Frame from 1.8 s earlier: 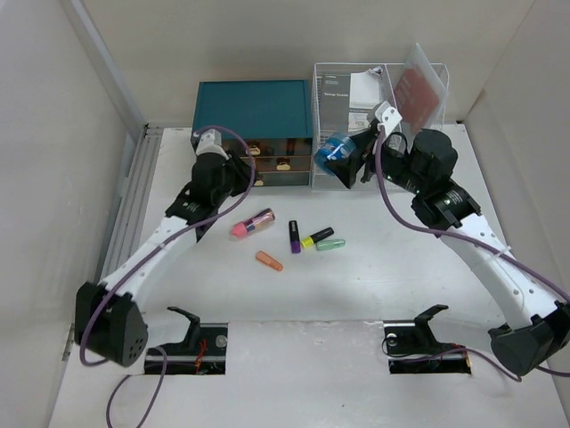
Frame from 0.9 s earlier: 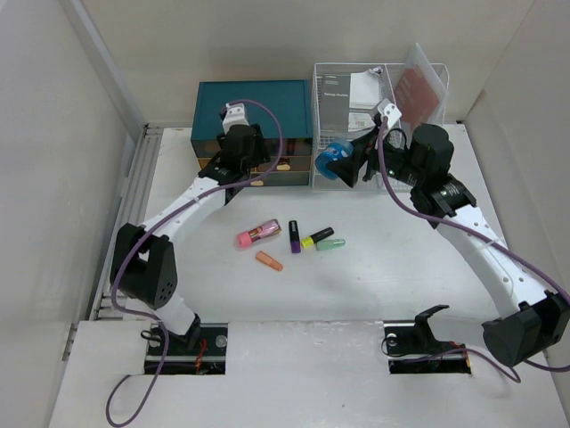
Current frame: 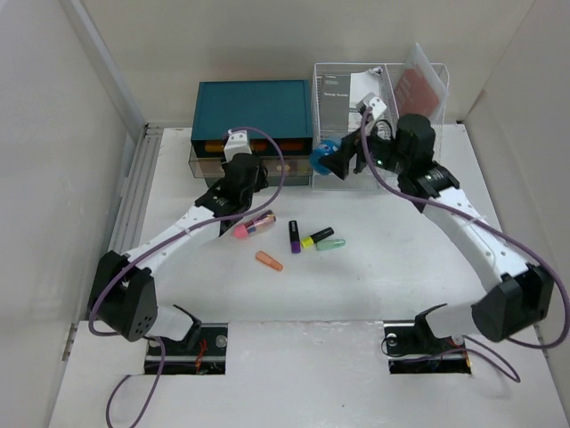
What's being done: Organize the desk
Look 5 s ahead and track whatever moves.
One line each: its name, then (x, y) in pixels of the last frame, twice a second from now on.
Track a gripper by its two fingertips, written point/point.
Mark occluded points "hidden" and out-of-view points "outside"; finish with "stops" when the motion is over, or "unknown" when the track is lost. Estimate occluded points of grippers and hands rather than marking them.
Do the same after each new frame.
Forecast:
blue round jar: (327, 155) (278, 160) hidden (288, 162) (287, 153) (286, 144) stops
wide translucent drawer: (250, 163) (249, 167) (249, 170) (250, 168) (252, 157) (254, 147) stops
robot's left gripper: (247, 173)/(260, 171) (247, 179)/(260, 176) (247, 183)/(259, 180) (247, 183)/(260, 180) (251, 166)/(263, 163) (248, 158)/(268, 152) (245, 185)/(276, 179) (225, 184)/(236, 182) (172, 207)/(209, 204) (159, 213)/(197, 210) (169, 210)/(205, 208)
robot's right gripper: (319, 158)/(334, 143) (271, 159)/(289, 146) (268, 149)/(292, 143) (268, 147)/(299, 140) (327, 118)/(327, 118) (337, 140)/(337, 140) (315, 177)/(329, 157) (293, 232)/(286, 210) (261, 242)/(253, 220) (255, 230)/(252, 210) (261, 236)/(259, 222)

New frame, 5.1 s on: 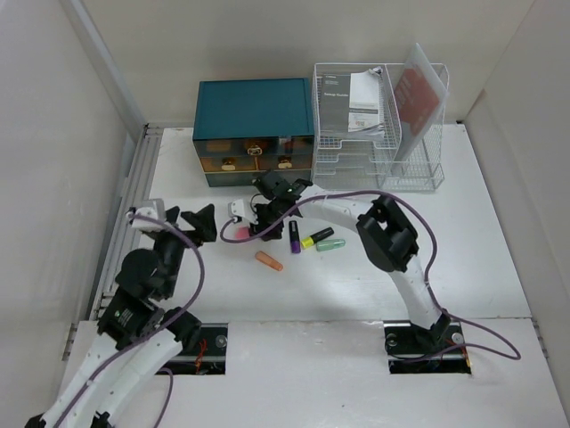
pink-capped clear tube: (256, 229) (289, 158) (331, 135) (330, 137) (328, 139) (327, 142) (288, 161) (259, 172) (239, 173) (233, 160) (229, 161)
small translucent drawer: (228, 164) (228, 164) (228, 164) (228, 164) (228, 164) (228, 164) (228, 165) (228, 169) (228, 178) stops
robot's left gripper: (179, 206)/(213, 204) (200, 195)/(227, 189) (218, 178)/(233, 172) (220, 174)/(233, 168) (220, 170)/(233, 164) (223, 168)/(232, 164) (224, 171)/(233, 167) (223, 183)/(232, 179) (223, 192)/(232, 188) stops
robot's right gripper: (265, 240)/(263, 226) (294, 169)/(304, 153) (328, 151)/(338, 140) (325, 154)/(333, 144) (326, 155)/(333, 145) (325, 156)/(332, 146) (300, 170)/(307, 160) (268, 180)/(274, 169) (246, 184)/(250, 170) (236, 172)/(242, 158) (232, 173)/(238, 159)

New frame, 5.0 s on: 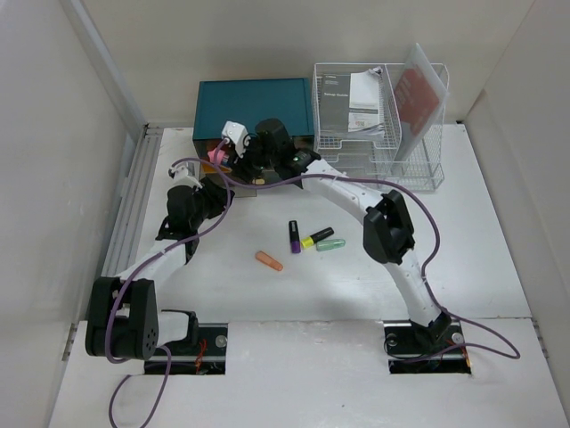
pink-capped clear tube: (229, 160) (228, 177) (228, 169) (227, 163) stops
orange highlighter: (269, 260) (269, 260) (269, 260) (269, 260) (269, 260) (269, 260) (269, 260) (270, 257) (270, 253) hidden (353, 133)
small translucent drawer: (228, 181) (228, 181) (228, 172) (228, 164) stops
robot's left gripper: (223, 196)/(231, 192) (223, 196)/(231, 192) (224, 194)/(232, 190) (225, 170)/(233, 165) (219, 184)/(241, 171) (205, 188)/(231, 176) (168, 194)/(199, 182) (164, 194)/(197, 184) (166, 195)/(199, 185) (202, 192)/(224, 189) (256, 189)/(269, 186)
robot's right gripper: (232, 173)/(238, 159) (231, 178)/(238, 159) (240, 168)/(246, 156) (275, 155)/(277, 152) (279, 185)/(285, 172) (263, 253)/(263, 233) (267, 269)/(270, 251) (266, 264)/(271, 248) (267, 256)/(270, 250) (285, 200)/(289, 194) (351, 132)/(358, 128)

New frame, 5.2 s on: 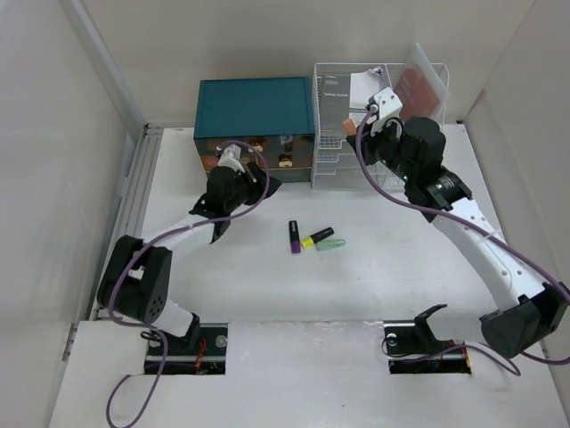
orange highlighter: (353, 133) (349, 137) (348, 139) (347, 140) (347, 142) (343, 146) (304, 172) (288, 170) hidden hidden hidden
small translucent drawer: (285, 160) (285, 160) (285, 160) (285, 160) (285, 160) (283, 163) (279, 174) stops
robot's left gripper: (266, 187)/(279, 182) (274, 177)/(286, 169) (274, 172)/(285, 163) (279, 167)/(289, 158) (283, 165)/(291, 156) (284, 166)/(289, 160) (278, 184)/(283, 178) (278, 187)/(283, 182) stops
robot's right gripper: (348, 136)/(355, 131) (344, 141)/(351, 137) (344, 143)/(351, 139) (342, 144)/(349, 140) (340, 148)/(346, 143) (341, 148)/(347, 144) (307, 183)/(310, 178) (283, 162)/(286, 157) (282, 170)/(287, 162) (296, 173)/(299, 160) (324, 247)/(321, 238)

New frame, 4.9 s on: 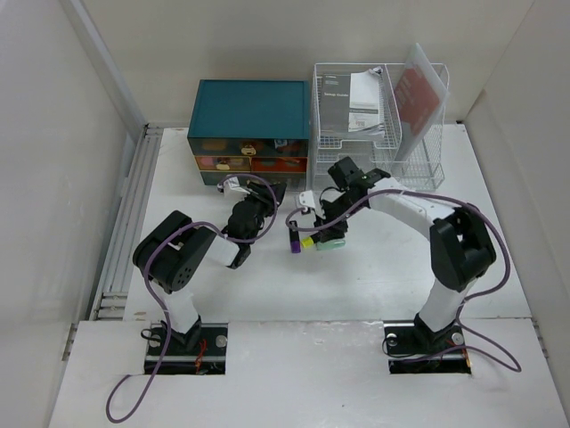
pale green highlighter: (330, 244) (330, 244) (330, 244) (329, 243) (320, 208) (302, 167) (291, 164) hidden hidden hidden hidden
small translucent drawer: (278, 177) (278, 177) (278, 177) (278, 177) (278, 177) (278, 177) (278, 177) (278, 177) (278, 177) (278, 174) (280, 164)
robot's left gripper: (279, 188)/(284, 183) (279, 188)/(284, 183) (280, 187)/(284, 183) (280, 187)/(284, 183) (280, 187)/(284, 183) (278, 194)/(288, 184) (271, 210)/(284, 199) (266, 195)/(276, 190) (236, 174)/(238, 173) (210, 190)/(215, 189) (208, 190)/(213, 190)
robot's right gripper: (321, 241)/(319, 231) (325, 249)/(324, 239) (328, 248)/(327, 239) (327, 248)/(327, 242) (317, 214)/(318, 207) (299, 169)/(302, 162) (289, 167)/(291, 161) (281, 171)/(284, 162) (277, 169)/(277, 169) (282, 193)/(282, 193) (283, 173)/(283, 173)

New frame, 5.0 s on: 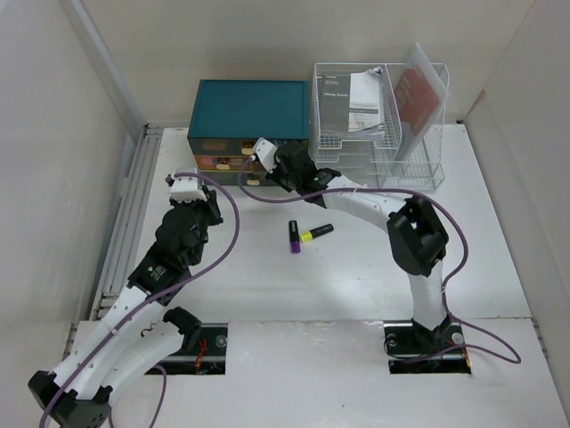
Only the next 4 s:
robot's left gripper: (208, 190)/(213, 190) (201, 191)/(227, 189) (234, 205)/(240, 201) (249, 193)/(255, 185) (249, 187)/(255, 177) (248, 189)/(255, 179) (249, 186)/(253, 178) (250, 183)/(253, 177) (249, 196)/(251, 190)
robot's right gripper: (283, 173)/(283, 173) (286, 180)/(286, 180) (293, 168)/(313, 138) (326, 151)/(334, 143) (323, 153)/(330, 145) (324, 153)/(331, 145) (323, 154)/(330, 146) (322, 157)/(329, 149) (317, 185)/(322, 173)

